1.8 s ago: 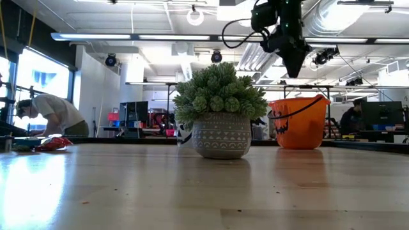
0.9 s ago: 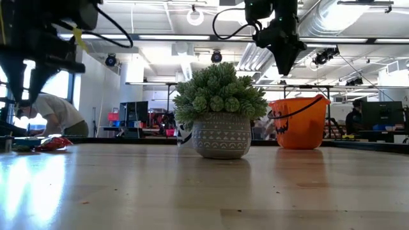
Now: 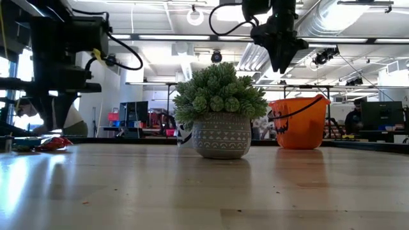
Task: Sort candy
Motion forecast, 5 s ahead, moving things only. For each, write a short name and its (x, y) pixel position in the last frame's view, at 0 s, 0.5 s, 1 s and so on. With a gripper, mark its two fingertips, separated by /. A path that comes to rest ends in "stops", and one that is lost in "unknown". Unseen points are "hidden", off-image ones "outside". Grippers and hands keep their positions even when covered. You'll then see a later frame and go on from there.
red candy packet: (54, 144) (53, 146) (79, 146) (91, 143) (102, 140) (118, 142) (135, 144) (152, 146) (155, 146) stops
robot's left gripper: (60, 129)/(53, 130) (52, 142)/(45, 143) (73, 149)/(67, 151) (85, 151)/(81, 153) (99, 141)/(99, 141) (131, 113)/(131, 113) (167, 56)/(167, 56) (148, 86)/(148, 86) (141, 133)/(140, 134) (150, 136)/(149, 137) (156, 137)/(157, 140)
robot's right gripper: (276, 72)/(282, 74) (275, 70)/(280, 72) (275, 70)/(280, 72) (275, 70)/(280, 72) (275, 70)/(280, 72) (273, 70)/(278, 72) (232, 56)/(236, 60) (242, 60)/(246, 64) (248, 62)/(251, 66) (250, 63)/(254, 66) (252, 62)/(255, 66)

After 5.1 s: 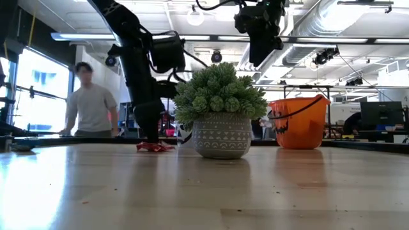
red candy packet: (156, 147) (165, 147) (165, 139) (168, 102) (171, 65) (178, 39) (179, 29) (181, 22) (182, 20) stops
robot's left gripper: (156, 141)/(157, 143) (156, 154)/(158, 156) (157, 152)/(157, 152) (161, 117)/(161, 117) (170, 68)/(170, 68) (176, 39)/(176, 39) (176, 29)/(176, 29) (177, 24)/(177, 24) (179, 19)/(179, 19) (180, 16)/(180, 16) (180, 15)/(180, 15)
robot's right gripper: (252, 62)/(255, 66) (253, 63)/(257, 66) (253, 63)/(257, 66) (253, 63)/(257, 66) (226, 52)/(230, 56) (200, 26)/(203, 32) (194, 15)/(197, 23) (192, 10)/(196, 19) (190, 7)/(194, 16) (183, 10)/(187, 18) (181, 12)/(182, 14)

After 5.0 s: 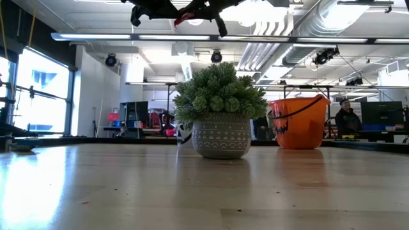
red candy packet: (183, 17) (181, 13) (194, 31) (252, 57) (291, 68) hidden hidden hidden hidden hidden hidden
robot's left gripper: (180, 15)/(180, 15) (172, 9)/(172, 9) (161, 22)/(161, 22) (149, 29)/(149, 29) (130, 15)/(130, 15) (118, 19)/(118, 19) (66, 70)/(66, 70) (28, 100)/(27, 99) (62, 107)/(66, 103) (67, 123)/(77, 122) (49, 138)/(62, 138)
robot's right gripper: (181, 12)/(182, 14) (181, 12)/(181, 12) (192, 28)/(192, 28) (246, 60)/(246, 60) (294, 70)/(294, 70) (297, 69)/(304, 70) (289, 63)/(298, 66) (288, 59)/(296, 63) (289, 59)/(295, 63) (289, 59)/(295, 63) (287, 60)/(292, 64)

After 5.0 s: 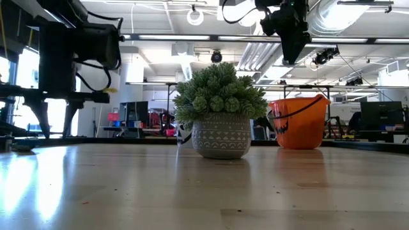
blue wrapped candy: (26, 145) (26, 145) (26, 145) (26, 145) (29, 145) (32, 145) (48, 137) (104, 99) (144, 61) (172, 31) (186, 16)
robot's left gripper: (49, 138)/(62, 138) (67, 139)/(79, 137) (32, 114)/(46, 116) (10, 116)/(26, 118) (13, 140)/(28, 141) (16, 152)/(29, 152) (38, 146)/(38, 146) (100, 110)/(100, 110) (142, 60)/(142, 60) (174, 32)/(175, 32) (188, 16)/(188, 15)
robot's right gripper: (287, 60)/(292, 64) (275, 65)/(280, 67) (274, 66)/(279, 68) (271, 66)/(276, 68) (269, 65)/(274, 67) (268, 65)/(273, 67) (267, 65)/(272, 67) (259, 62)/(265, 64) (227, 52)/(231, 59) (200, 16)/(201, 26) outside/(193, 8)

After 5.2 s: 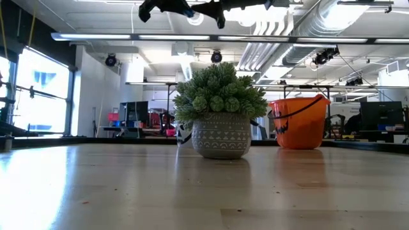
blue wrapped candy: (188, 12) (186, 12) (187, 12) (189, 8) (192, 6) (194, 6) (199, 11) (203, 18) hidden hidden hidden
robot's left gripper: (189, 12)/(189, 11) (186, 12)/(187, 11) (187, 10)/(188, 10) (189, 7)/(189, 7) (192, 5)/(192, 5) (194, 5)/(194, 5) (195, 6)/(199, 1) outside outside (155, 5)/(161, 1) (133, 1)/outside
robot's right gripper: outside/(192, 7) (199, 6)/(200, 16) (196, 1)/(197, 13) outside/(196, 12) outside/(193, 5) outside (194, 2)/(194, 2) (207, 36)/(207, 36) (199, 79)/(199, 79) (197, 79)/(199, 83) (199, 52)/(203, 64)

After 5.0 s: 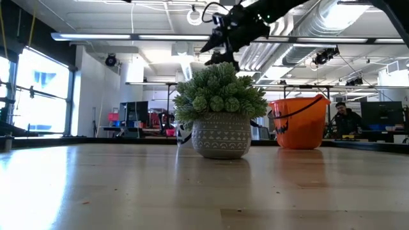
robot's left gripper: (133, 1)/outside outside outside outside outside outside outside stops
robot's right gripper: (199, 52)/(203, 64) (219, 13)/(222, 26) outside outside outside/(263, 3) outside outside/(286, 14) (295, 20)/(294, 32) (293, 56)/(296, 65) (295, 73)/(299, 80) (296, 84)/(301, 91)

